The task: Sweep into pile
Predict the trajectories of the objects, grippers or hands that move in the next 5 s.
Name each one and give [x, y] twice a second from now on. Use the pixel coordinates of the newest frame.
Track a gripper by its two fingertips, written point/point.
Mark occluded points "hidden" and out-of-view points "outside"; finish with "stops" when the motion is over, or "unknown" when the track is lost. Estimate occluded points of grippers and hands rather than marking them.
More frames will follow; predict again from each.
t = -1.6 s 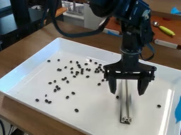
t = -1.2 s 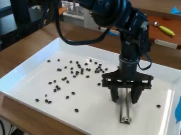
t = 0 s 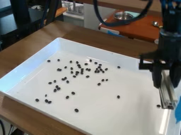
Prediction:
silver aluminium bar: [166, 86] [164, 93] [162, 101] [133, 97] [100, 87] [111, 69] [137, 76] [153, 88] [143, 86] [128, 81] [103, 74]
black beans: [77, 78] [77, 78] [77, 78] [77, 78] [76, 78] [76, 77] [76, 77] [76, 77] [76, 77] [76, 77] [74, 76]
black robot gripper: [157, 88]/[175, 88] [155, 95]/[172, 95] [153, 101]/[169, 102] [126, 98]/[140, 99] [95, 87]/[107, 89] [105, 70]/[119, 71] [130, 79]/[145, 78] [146, 91]/[161, 90] [137, 90]/[150, 89] [122, 85]/[134, 83] [98, 79]/[109, 76]

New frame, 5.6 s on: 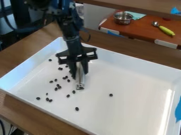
silver aluminium bar: [79, 72] [64, 74] [60, 75] [83, 82] [111, 92] [119, 99] [121, 101] [108, 98] [88, 93] [67, 90] [44, 94]
black beans: [68, 76] [63, 76] [62, 76] [62, 76] [62, 76] [62, 76] [62, 76] [62, 76] [61, 76] [57, 77] [45, 83]
white plastic tray: [100, 90] [100, 90] [100, 90] [100, 90] [100, 90] [100, 90] [100, 90] [100, 90] [100, 90] [99, 90] [97, 93]
black robot gripper: [74, 78]/[86, 74] [58, 78]/[70, 76] [54, 77]/[67, 76] [76, 85]/[90, 83] [104, 95]/[118, 94] [113, 101]/[126, 101] [115, 103]/[129, 103] [102, 99]/[115, 100] [82, 94]/[95, 95] [61, 90]/[74, 91] [39, 94]/[52, 96]

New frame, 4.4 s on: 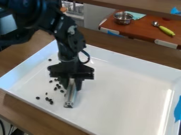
silver aluminium bar: [72, 89] [49, 93] [44, 92] [68, 82] [91, 73] [87, 69] [82, 70] [81, 68] [73, 71] [64, 75] [55, 80]
black beans: [60, 76] [47, 82] [40, 85] [40, 86] [40, 86] [40, 86] [40, 86] [41, 84] [41, 84] [38, 86] [34, 88]
white plastic tray: [100, 90] [97, 92] [96, 94] [96, 94] [96, 94] [96, 94] [96, 94] [96, 93] [96, 93] [96, 94] [95, 95]
black robot gripper: [66, 89]/[78, 90] [43, 93]/[56, 95] [39, 92]/[52, 93] [62, 84]/[75, 84] [85, 77]/[97, 74] [82, 73]/[93, 70] [77, 73]/[88, 70] [75, 72]/[86, 69] [67, 74]/[78, 70] [59, 78]/[70, 74] [50, 84]/[62, 81]

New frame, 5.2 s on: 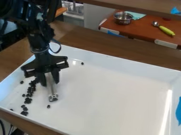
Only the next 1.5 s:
silver aluminium bar: [50, 83] [63, 81] [77, 79] [91, 74]
black robot gripper: [44, 86]/[57, 83] [58, 85]/[70, 81] [71, 83]/[83, 79] [85, 77]/[96, 73]

